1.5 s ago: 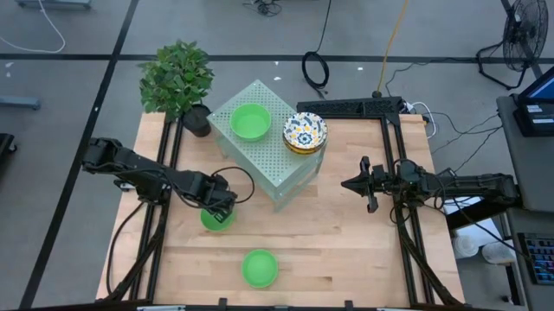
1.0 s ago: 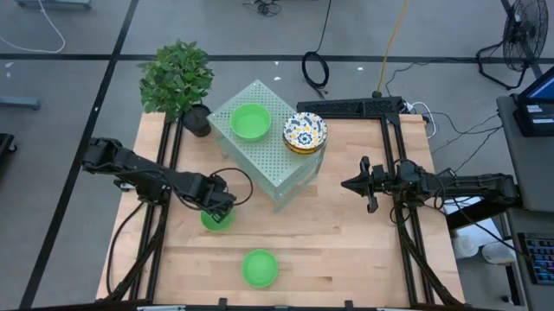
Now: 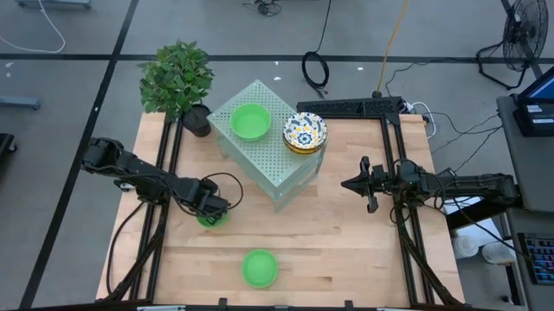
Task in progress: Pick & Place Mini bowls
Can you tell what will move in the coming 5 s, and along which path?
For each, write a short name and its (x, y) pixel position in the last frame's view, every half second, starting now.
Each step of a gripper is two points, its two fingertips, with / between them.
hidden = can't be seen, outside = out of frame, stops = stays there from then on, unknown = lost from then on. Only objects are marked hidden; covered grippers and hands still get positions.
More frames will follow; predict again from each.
green mini bowl: (212, 212) (218, 215) (224, 217) (229, 220) stops
robot's left gripper: (197, 203)/(202, 208) (217, 212)/(221, 216) (217, 213)/(221, 217) (219, 211)/(223, 215) (222, 207)/(225, 212) (223, 207)/(226, 211) (223, 207)/(227, 212) (223, 207)/(227, 212) (220, 209)/(224, 214) stops

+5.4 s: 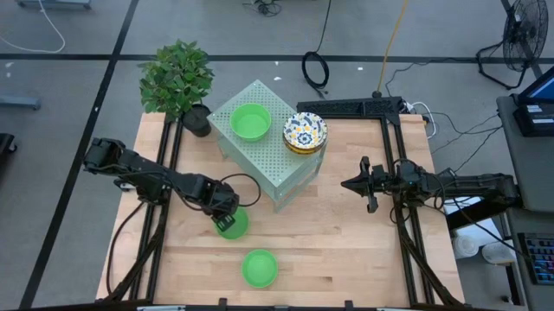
robot's left gripper: (217, 210)/(221, 215) (218, 208)/(222, 213) (218, 209)/(221, 214) (218, 208)/(222, 212) (219, 207)/(222, 211) (219, 207)/(222, 211) (219, 207)/(222, 211) (219, 207)/(222, 211) (220, 209)/(220, 209) (221, 210)/(221, 210) (230, 203)/(230, 204)

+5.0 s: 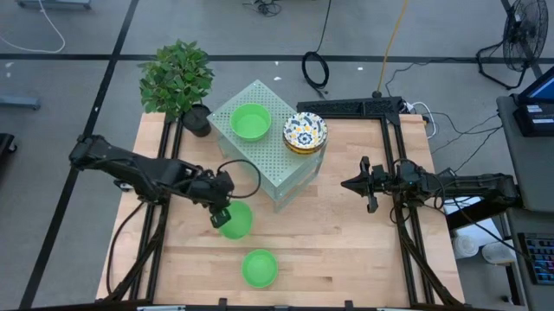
green mini bowl: (234, 219) (250, 197) (247, 129) (259, 102) (247, 109) (244, 116) (244, 120) (246, 121) (247, 122) (250, 124) (249, 129)
robot's left gripper: (230, 203)/(230, 204) (246, 176)/(247, 177) (228, 99)/(228, 99) (242, 91)/(242, 91) (230, 102)/(230, 102) (228, 111)/(228, 112) (227, 110)/(230, 111) (237, 97)/(240, 98) (249, 116)/(249, 116) (255, 132)/(256, 132) (247, 114)/(248, 114)

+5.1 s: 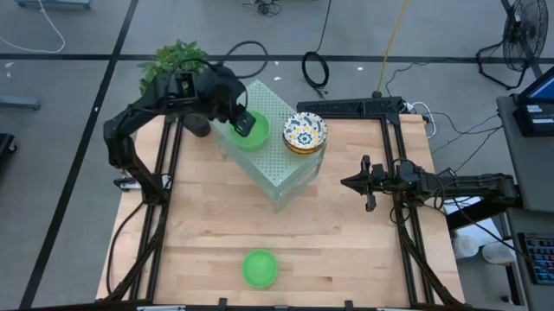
green mini bowl: (260, 268) (260, 268) (260, 268) (260, 268) (260, 268) (260, 268) (256, 262) (245, 248) (237, 239) (235, 239) (232, 241)
robot's left gripper: (248, 114)/(248, 114) (252, 180)/(252, 182) (246, 239)/(246, 241) (254, 256)/(253, 258) (260, 246)/(260, 254) (256, 249)/(256, 260) (254, 243)/(254, 254) (234, 225)/(238, 234) (226, 216)/(231, 225) (231, 217)/(232, 228) (230, 222)/(231, 226)

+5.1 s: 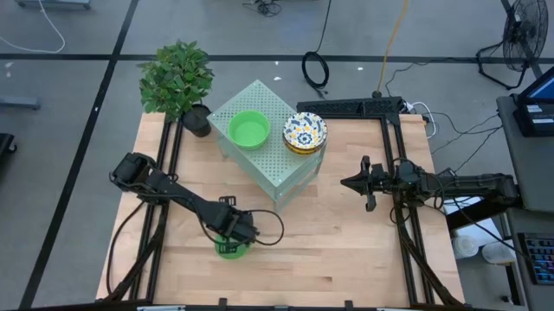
green mini bowl: (249, 130) (249, 130) (249, 130) (249, 130) (249, 130) (250, 130) (250, 131) (253, 133) (251, 136) (250, 138) (250, 142)
green mini bowl: (231, 241) (237, 244) (243, 208) (241, 136) (247, 121) (249, 119) (248, 125) (253, 130) (249, 129) (249, 131) (250, 138)
green mini bowl: (249, 131) (249, 131) (249, 131) (249, 131) (249, 131) (250, 132) (250, 133) (253, 135) (251, 138) (250, 140) (250, 143)
robot's left gripper: (230, 223)/(230, 225) (234, 227)/(234, 227) (242, 198)/(242, 198) (227, 117)/(227, 117) (230, 101)/(230, 101) (232, 108)/(232, 108) (233, 114)/(233, 114) (234, 119)/(236, 120) (234, 109)/(236, 111) (234, 112)/(236, 114) (235, 117)/(237, 119)

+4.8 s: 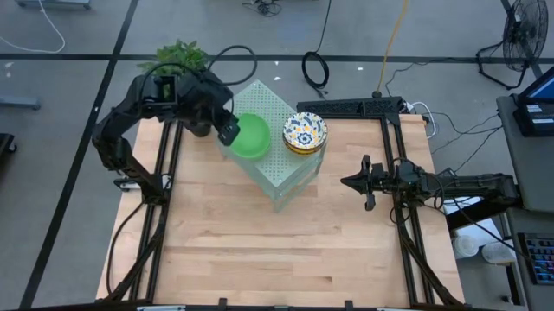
robot's left gripper: (235, 117)/(237, 119) (235, 108)/(237, 110) (240, 154)/(240, 157) (242, 167)/(243, 170) (246, 153)/(247, 155) (248, 156)/(249, 159) (255, 222)/(254, 226) (233, 195)/(233, 198) (216, 195)/(215, 198) stops

